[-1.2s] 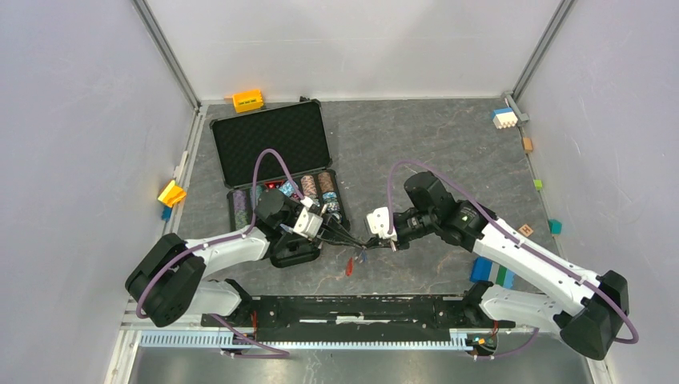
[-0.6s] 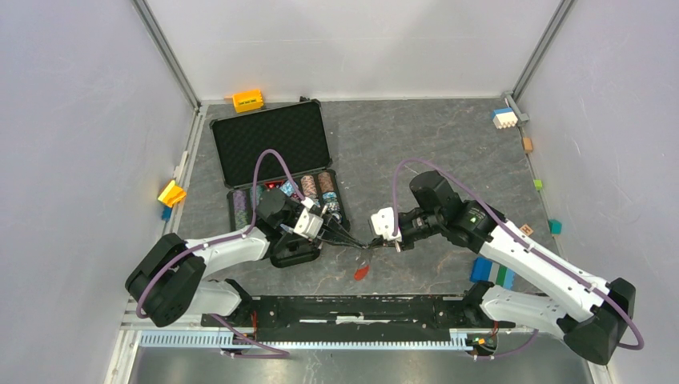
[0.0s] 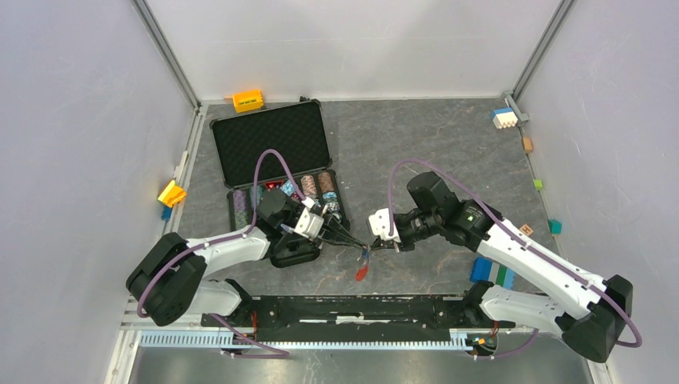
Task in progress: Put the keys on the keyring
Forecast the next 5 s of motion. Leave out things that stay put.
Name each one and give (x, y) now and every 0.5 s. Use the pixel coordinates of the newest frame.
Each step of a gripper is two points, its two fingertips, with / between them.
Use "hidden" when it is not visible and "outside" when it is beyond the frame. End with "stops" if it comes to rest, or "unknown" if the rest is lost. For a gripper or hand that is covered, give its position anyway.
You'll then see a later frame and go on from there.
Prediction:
metal keyring holder with red handle: (362, 264) (358, 263) (354, 261) (361, 250) (366, 242) (368, 238) (368, 236) (366, 236) (361, 233) (375, 226) (384, 218)
blue-headed key: (364, 255) (365, 255) (365, 255) (365, 243) (370, 232) (372, 225) (375, 223) (378, 220) (381, 220) hidden hidden
robot's left gripper: (365, 246)/(365, 246) (365, 246)/(365, 246) (365, 246)/(365, 246) (367, 233)/(367, 233) (368, 218)/(368, 218) (369, 216)/(369, 216) (369, 216)/(369, 216) (368, 215)/(368, 215) (370, 216)/(370, 216) (371, 215)/(371, 217) (358, 190)/(361, 213)
robot's right gripper: (371, 248)/(371, 248) (370, 250)/(370, 250) (371, 252)/(371, 252) (374, 249)/(371, 231) (372, 238)/(373, 218) (368, 231)/(369, 218) (370, 223)/(370, 223) (380, 219)/(380, 219) (382, 217)/(382, 217) (382, 213)/(382, 213) (393, 197)/(393, 197)

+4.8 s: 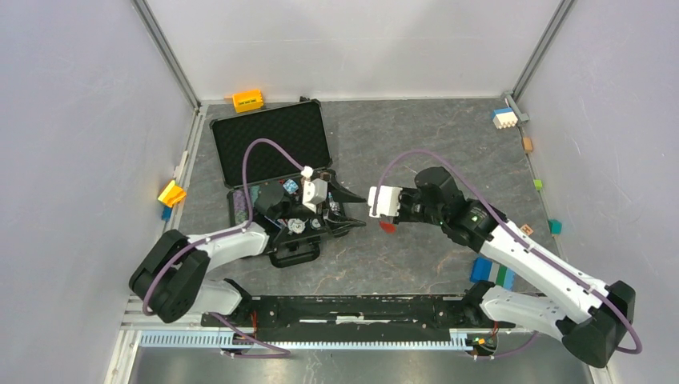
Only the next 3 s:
metal keyring holder with red handle: (385, 221) (383, 212) (398, 217) (403, 217) stops
robot's left gripper: (366, 200)/(366, 221) (344, 177)/(352, 199) (343, 178)/(352, 200) (343, 178)/(352, 201) (332, 170)/(347, 196) (276, 147)/(305, 159) (248, 158)/(280, 166)
robot's right gripper: (392, 199)/(392, 199) (403, 190)/(403, 190) (436, 206)/(436, 206) (449, 210)/(450, 206) (454, 214)/(463, 193) (444, 178)/(470, 157) (434, 183)/(464, 166)

